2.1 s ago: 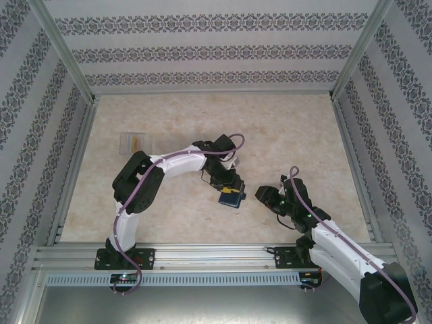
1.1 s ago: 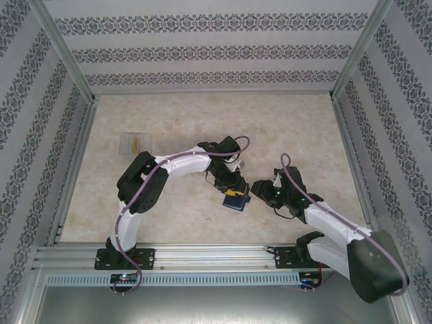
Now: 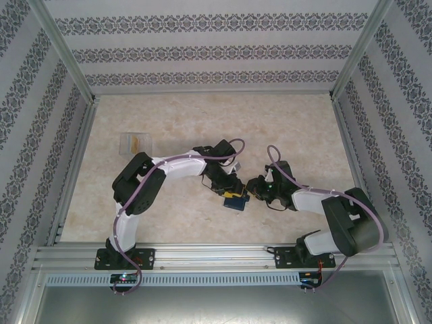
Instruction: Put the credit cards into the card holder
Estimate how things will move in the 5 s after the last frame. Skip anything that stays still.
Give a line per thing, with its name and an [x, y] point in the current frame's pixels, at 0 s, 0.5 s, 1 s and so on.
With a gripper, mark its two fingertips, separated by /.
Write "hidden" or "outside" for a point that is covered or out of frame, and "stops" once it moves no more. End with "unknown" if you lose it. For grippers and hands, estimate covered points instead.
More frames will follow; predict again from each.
dark blue card holder: [236, 197] [236, 197] [237, 197] [237, 197] [237, 197] [236, 198] [235, 198] [234, 198] [233, 197] [229, 195] [226, 194]
robot's left gripper: [234, 196]/[240, 196] [234, 191]/[241, 190] [235, 195]/[241, 193] [240, 193]/[244, 191] [243, 194]/[243, 194] [241, 195]/[241, 195] [239, 194]/[239, 194] [236, 195]/[236, 195] [234, 195]/[234, 195] [232, 193]/[232, 193] [229, 191]/[229, 191]
robot's right gripper: [245, 187]/[247, 189] [243, 186]/[244, 186] [243, 185]/[243, 186] [243, 186]/[244, 186] [244, 186]/[245, 187] [244, 187]/[245, 188] [245, 188]/[245, 188] [245, 189]/[246, 190] [245, 186]/[247, 188] [237, 194]/[238, 195] [234, 192]/[235, 193]

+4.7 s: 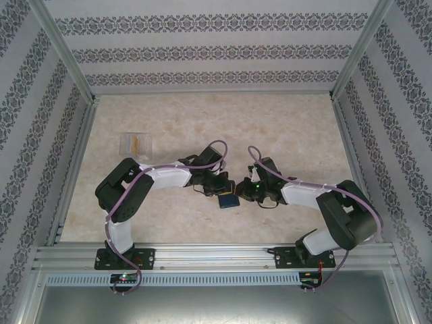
dark blue card holder: [227, 194] [226, 193] [224, 192] [220, 191] stops
robot's left gripper: [230, 192]/[230, 192] [229, 191]/[229, 191] [225, 189]/[225, 189] [217, 188]/[224, 185] [198, 169]/[210, 163] [171, 166]/[186, 157] [163, 168]/[180, 157] [147, 169]/[166, 157] [132, 162]/[154, 154] [128, 164]/[153, 167] [126, 160]/[149, 160]
robot's right gripper: [235, 193]/[236, 194] [231, 189]/[232, 190] [227, 188]/[228, 188] [226, 187]/[226, 187] [224, 185]/[226, 186] [220, 188]/[221, 189] [220, 188]/[220, 189] [221, 189]/[223, 189] [243, 151]/[259, 150] [273, 158]/[300, 155] [286, 165]/[311, 165]

